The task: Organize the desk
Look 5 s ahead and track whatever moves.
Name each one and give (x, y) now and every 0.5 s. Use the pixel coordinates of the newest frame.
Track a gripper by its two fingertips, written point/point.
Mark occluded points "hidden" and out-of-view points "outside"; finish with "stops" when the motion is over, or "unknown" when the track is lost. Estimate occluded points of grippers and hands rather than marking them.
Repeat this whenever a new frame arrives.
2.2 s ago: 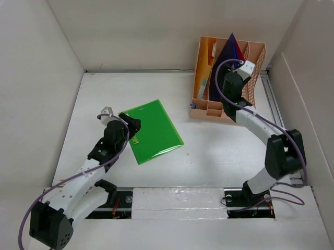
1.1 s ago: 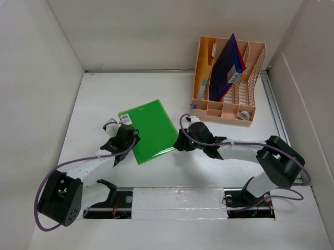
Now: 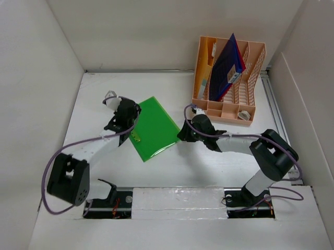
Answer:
green plastic folder: (150, 129) (150, 129) (146, 125) (140, 118) (139, 117) (140, 120) (143, 127) stops
robot's left gripper: (134, 107)/(136, 104) (122, 109)/(123, 108) (126, 122)/(127, 121) (128, 130)/(129, 129) (118, 102)/(119, 100) (110, 96)/(110, 94) (119, 112)/(120, 111) (115, 117)/(118, 111) (103, 117)/(105, 111) (107, 119)/(107, 118) (114, 125)/(114, 124)
robot's right gripper: (177, 136)/(181, 136) (173, 148)/(173, 148) (169, 146)/(169, 146) (160, 126)/(163, 126) (131, 124)/(135, 123) (129, 131)/(134, 130) (158, 147)/(162, 146) (156, 158)/(164, 154) (152, 153)/(160, 150) (166, 148)/(166, 148) (170, 147)/(170, 147)

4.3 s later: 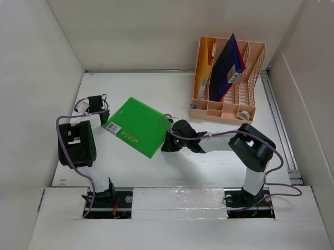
green plastic folder: (140, 127) (141, 128) (142, 129) (139, 129) (138, 129) (138, 129) (138, 129) (138, 129) (138, 128) (138, 127) (148, 117)
robot's left gripper: (105, 117)/(105, 116) (111, 122)/(111, 121) (120, 133)/(121, 131) (127, 140)/(128, 139) (137, 113)/(138, 112) (138, 115)/(139, 114) (132, 133)/(133, 132) (135, 136)/(136, 135) (136, 136)/(137, 135) (140, 132)/(142, 131) (153, 110)/(160, 107)
robot's right gripper: (162, 149)/(163, 149) (166, 148)/(166, 148) (175, 146)/(175, 146) (166, 134)/(168, 134) (168, 143)/(176, 142) (166, 141)/(171, 142) (167, 142)/(169, 143) (165, 143)/(167, 144) (162, 142)/(164, 143) (163, 140)/(163, 140) (170, 134)/(170, 134)

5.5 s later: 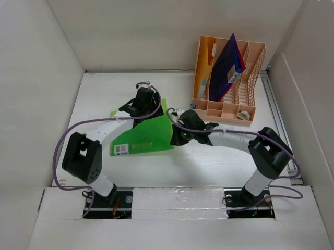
green plastic folder: (141, 129) (149, 128) (152, 128) (152, 129) (151, 131) (151, 123) (154, 112) (163, 101) (154, 99) (163, 105) (164, 101)
robot's left gripper: (151, 114)/(162, 111) (163, 98)/(176, 97) (165, 100)/(179, 102) (167, 110)/(179, 114) (170, 119)/(172, 120) (164, 110)/(165, 110) (165, 97)/(166, 97) (155, 83)/(156, 83) (146, 86)/(147, 86) (146, 91)/(147, 90) (146, 92)/(147, 91)
robot's right gripper: (171, 144)/(171, 144) (179, 143)/(179, 143) (178, 143)/(178, 143) (175, 146)/(175, 146) (175, 147)/(175, 147) (174, 136)/(184, 133) (168, 140)/(178, 136) (158, 136)/(169, 131) (147, 120)/(159, 114) (153, 146)/(165, 137) (148, 137)/(166, 130)

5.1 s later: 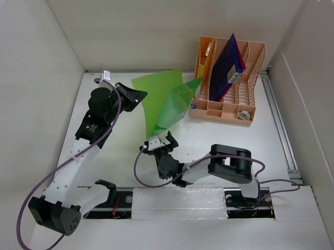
green plastic folder: (164, 100) (155, 104) (149, 102) (156, 107) (165, 114) (175, 113) (211, 73) (237, 52) (248, 43) (254, 41) (255, 37)
orange plastic folder: (202, 67) (204, 68) (204, 68) (204, 68) (204, 68) (204, 68) (204, 68) (209, 67) stops
robot's left gripper: (146, 93)/(146, 92) (143, 97)/(144, 96) (140, 94)/(141, 93) (129, 94)/(138, 90) (125, 96)/(136, 93) stops
robot's right gripper: (150, 137)/(167, 130) (157, 122)/(177, 119) (157, 124)/(164, 122) (164, 116)/(170, 113) (176, 102)/(176, 102) (182, 108)/(182, 108) (216, 76)/(216, 76) (250, 56)/(250, 56) (264, 44)/(264, 44) (266, 41)/(266, 41) (264, 35)/(264, 35)

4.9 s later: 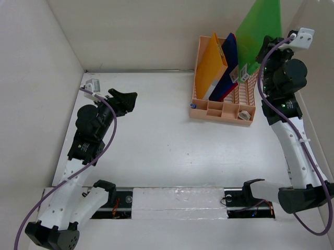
green plastic folder: (256, 37) (247, 38) (245, 38) (246, 40) (253, 48) (260, 49) (262, 50) (269, 53) (273, 57) (260, 61) (244, 63)
robot's right gripper: (265, 35)/(265, 35) (253, 38)/(253, 38) (253, 37)/(253, 37) (258, 39)/(258, 39) (267, 50)/(267, 50) (278, 53)/(278, 53) (278, 54)/(278, 54) (286, 58)/(286, 58) (292, 62)/(292, 62) (275, 63)/(275, 63) (255, 62)/(255, 62)

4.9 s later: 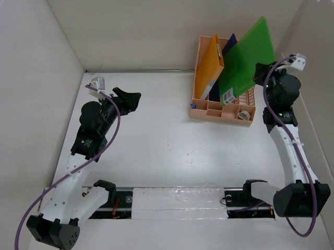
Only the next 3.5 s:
green plastic folder: (245, 64) (239, 60) (233, 62) (228, 65) (226, 68) stops
robot's left gripper: (129, 95)/(139, 93) (129, 96)/(139, 93) (130, 96)/(140, 93) (130, 96)/(140, 93) (130, 96)/(140, 93) (129, 96)/(140, 93) (125, 95)/(137, 94) (109, 96)/(122, 96)
robot's right gripper: (259, 63)/(259, 63) (247, 59)/(247, 59) (243, 58)/(243, 58) (236, 64)/(236, 64) (228, 68)/(230, 69) (228, 58)/(244, 62) (214, 82)/(214, 82) (203, 109)/(212, 97)

